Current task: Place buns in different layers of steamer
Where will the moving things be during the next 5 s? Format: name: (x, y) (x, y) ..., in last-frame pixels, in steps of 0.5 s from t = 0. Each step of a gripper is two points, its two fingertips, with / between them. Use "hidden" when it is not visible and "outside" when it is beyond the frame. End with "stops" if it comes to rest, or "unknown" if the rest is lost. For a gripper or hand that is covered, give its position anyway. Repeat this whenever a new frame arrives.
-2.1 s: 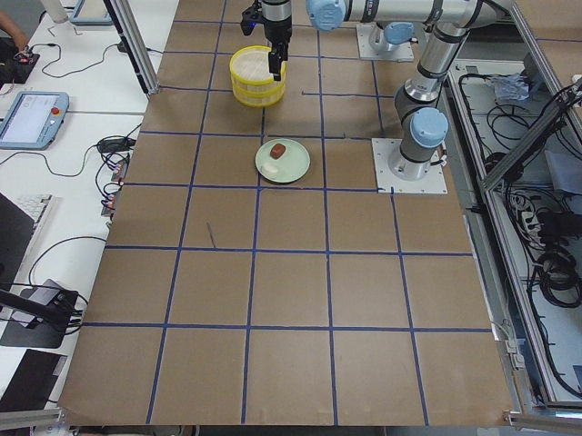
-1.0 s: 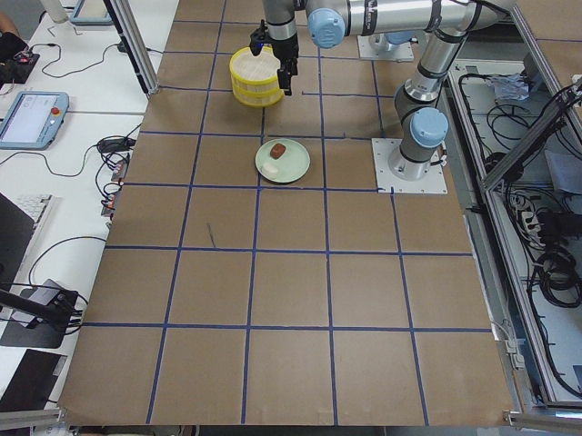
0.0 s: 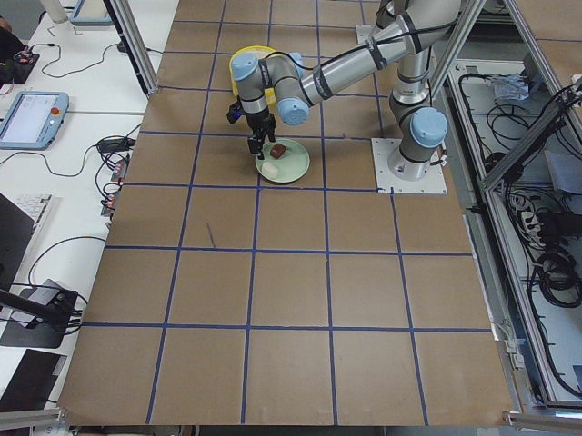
white bun: (269, 169) (270, 169) (269, 167) (262, 145) (254, 123) (249, 107) (250, 104) (250, 101) (250, 99) (248, 92) (247, 86)
yellow steamer layer: (257, 70) (257, 70) (257, 70) (257, 70) (257, 70) (257, 69) (257, 68) (257, 67) (256, 56) (256, 31) (255, 14)
robot's left gripper: (263, 160)/(273, 144) (260, 171)/(271, 155) (270, 178)/(277, 168) (270, 171)/(271, 169) (257, 128)/(258, 127) (252, 102)/(252, 101) (252, 99)/(252, 98) (253, 101)/(253, 99) (254, 102)/(254, 100) (252, 95)/(252, 93) (246, 75)/(245, 73)
robot's right gripper: outside outside (255, 16)/(257, 3) (252, 45)/(252, 31) (249, 53)/(249, 40) (251, 59)/(250, 46) (252, 60)/(251, 47) (251, 59)/(251, 51) (254, 49)/(254, 48) (258, 14)/(258, 12) outside

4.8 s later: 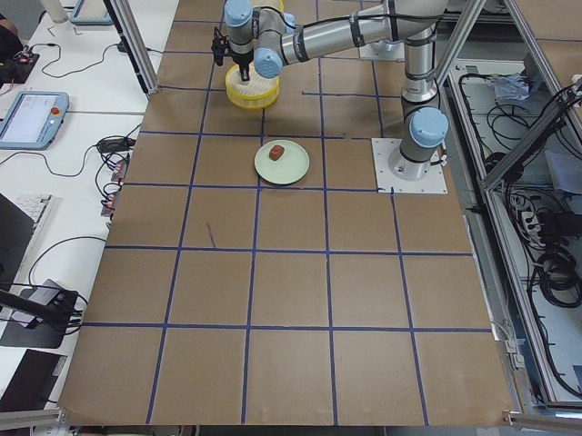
brown bun: (276, 153) (276, 153) (276, 153) (276, 153) (276, 153) (276, 153) (276, 153) (268, 143) (259, 131) (254, 97) (252, 74)
yellow steamer layer: (256, 13) (254, 16) (251, 19) (248, 22) (245, 42) (244, 59) (246, 71) (248, 71) stops
robot's left gripper: (246, 81)/(246, 80) (245, 72)/(245, 69) (248, 76)/(244, 58) (243, 96)/(246, 78) (261, 132)/(265, 116) (274, 144)/(279, 129) (279, 155)/(283, 140) (279, 153)/(280, 147) (262, 130)/(263, 128) (256, 92)/(256, 91) (251, 71)/(251, 70)
robot's right gripper: outside outside outside (252, 7)/(253, 6) (251, 24)/(251, 23) (251, 46)/(251, 44) (253, 53)/(253, 51) (255, 52)/(255, 51) (257, 53)/(257, 52) (258, 53)/(259, 51) (255, 41)/(258, 30)

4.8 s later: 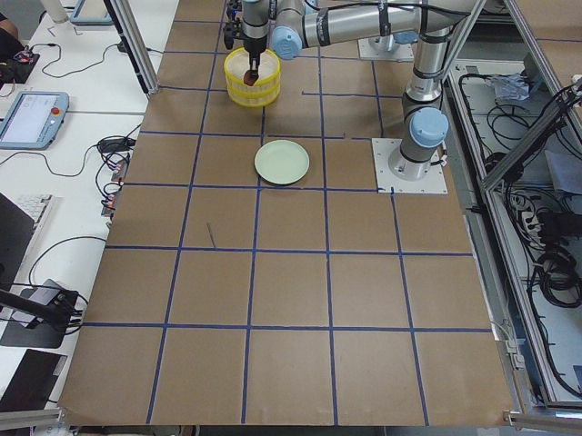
brown bun: (251, 77) (253, 69) (254, 61) (256, 55) stops
robot's left gripper: (255, 78)/(255, 77) (247, 65)/(247, 63) (246, 63)/(243, 48) (246, 71)/(249, 51) (262, 92)/(265, 72) (282, 88)/(283, 68) (285, 86)/(286, 66) stops
robot's right gripper: (257, 50)/(259, 43) (252, 20)/(256, 7) outside outside outside outside stops

